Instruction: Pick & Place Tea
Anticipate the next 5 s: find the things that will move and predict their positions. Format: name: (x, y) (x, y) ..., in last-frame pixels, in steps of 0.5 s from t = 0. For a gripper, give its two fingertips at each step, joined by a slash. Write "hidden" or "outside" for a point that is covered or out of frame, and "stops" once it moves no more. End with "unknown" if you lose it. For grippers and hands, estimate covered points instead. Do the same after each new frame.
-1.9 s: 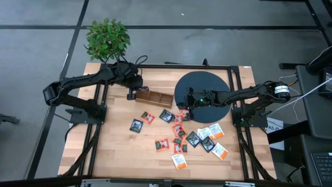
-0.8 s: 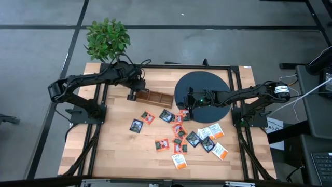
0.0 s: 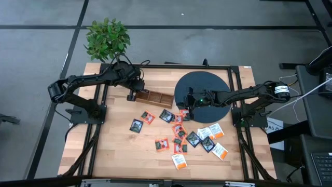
robot's left gripper: (142, 90)/(142, 90) (143, 89)/(143, 90) (143, 88)/(143, 90) (143, 88)/(143, 90) (143, 90)/(143, 91) (143, 90)/(142, 91) (143, 90)/(143, 91) (144, 89)/(144, 90) (145, 87)/(144, 90) (145, 81)/(144, 84) (145, 81)/(145, 84)

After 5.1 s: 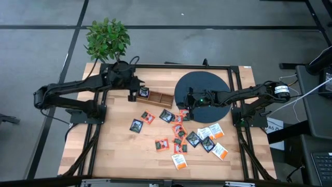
robot's left gripper: (145, 84)/(145, 87) (147, 101)/(147, 101) (154, 115)/(154, 115) (163, 124)/(163, 124) (165, 126)/(165, 126) stops
robot's right gripper: (176, 105)/(176, 105) (176, 107)/(176, 107) (179, 121)/(179, 121) (184, 133)/(184, 133) (185, 137)/(185, 137) (182, 139)/(182, 138) (183, 141)/(183, 136) (183, 139)/(182, 132) (182, 137)/(182, 131) (182, 136)/(182, 130) (182, 134)/(182, 130)

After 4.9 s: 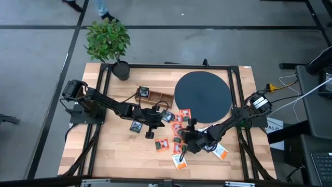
robot's right gripper: (182, 134)/(182, 129) (182, 132)/(182, 132) (182, 133)/(182, 132) (183, 132)/(183, 132) (183, 132)/(183, 132) (183, 132)/(183, 132) (183, 138)/(183, 138) (180, 142)/(180, 142) (183, 145)/(184, 145) stops

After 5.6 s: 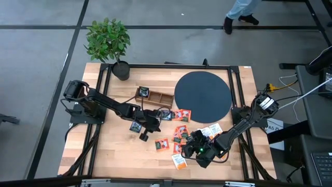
orange tea packet: (182, 131) (182, 131) (182, 131) (182, 129) (182, 128) (181, 126) (181, 125) (183, 125) (187, 126) (190, 126) (189, 127)
robot's left gripper: (160, 132)/(160, 132) (161, 132)/(161, 132) (161, 132)/(161, 132) (161, 132)/(161, 132) (161, 132)/(161, 132) (161, 132)/(161, 132) (161, 132)/(161, 132) (161, 132)/(161, 132) (162, 132)/(162, 132) (167, 127)/(166, 130) (173, 125)/(171, 133)
robot's right gripper: (181, 146)/(186, 143) (180, 142)/(186, 141) (179, 139)/(185, 138) (179, 134)/(185, 134) (181, 132)/(186, 131) (183, 130)/(185, 130) (184, 129)/(184, 129) (186, 129)/(186, 129) (187, 129)/(187, 129) (195, 128)/(195, 128) (194, 131)/(194, 131)

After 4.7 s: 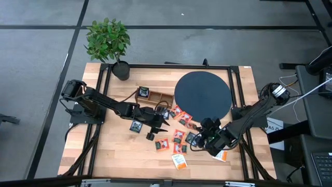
orange tea packet: (191, 126) (188, 128) (185, 129) (183, 130) (183, 130) (183, 130) (183, 130) (183, 130) (182, 128) (172, 118) (159, 105)
robot's left gripper: (170, 126)/(168, 131) (175, 126)/(172, 134) (179, 126)/(176, 134) (183, 126)/(180, 134) (185, 126)/(182, 134) (185, 127)/(182, 134) (185, 127)/(184, 130) (185, 127)/(185, 128) (183, 128)/(183, 128) (174, 115)/(174, 115) (159, 103)/(159, 103)
robot's right gripper: (197, 129)/(197, 129) (192, 131)/(192, 131) (187, 131)/(187, 131) (186, 130)/(186, 130) (187, 130)/(187, 130) (187, 130)/(187, 130) (187, 130)/(187, 130) (187, 130)/(187, 130) (187, 131)/(188, 128) (193, 126)/(194, 123) (189, 131)/(189, 130)

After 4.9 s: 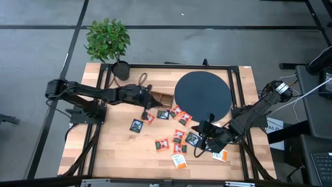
orange tea packet: (161, 108) (150, 97) (144, 94) (144, 94) (147, 93) (153, 92) (157, 93) stops
robot's left gripper: (162, 105)/(162, 105) (150, 94)/(150, 94) (144, 89)/(144, 89) (144, 89)/(144, 90) (149, 90)/(149, 90) (154, 90)/(154, 90) (157, 90)/(157, 90) (157, 91)/(157, 91) (157, 91)/(157, 91) (158, 91)/(158, 91) (159, 89)/(159, 91)
robot's right gripper: (191, 129)/(191, 128) (178, 141)/(178, 141) (174, 138)/(174, 138) (171, 138)/(171, 138) (168, 136)/(168, 135) stops

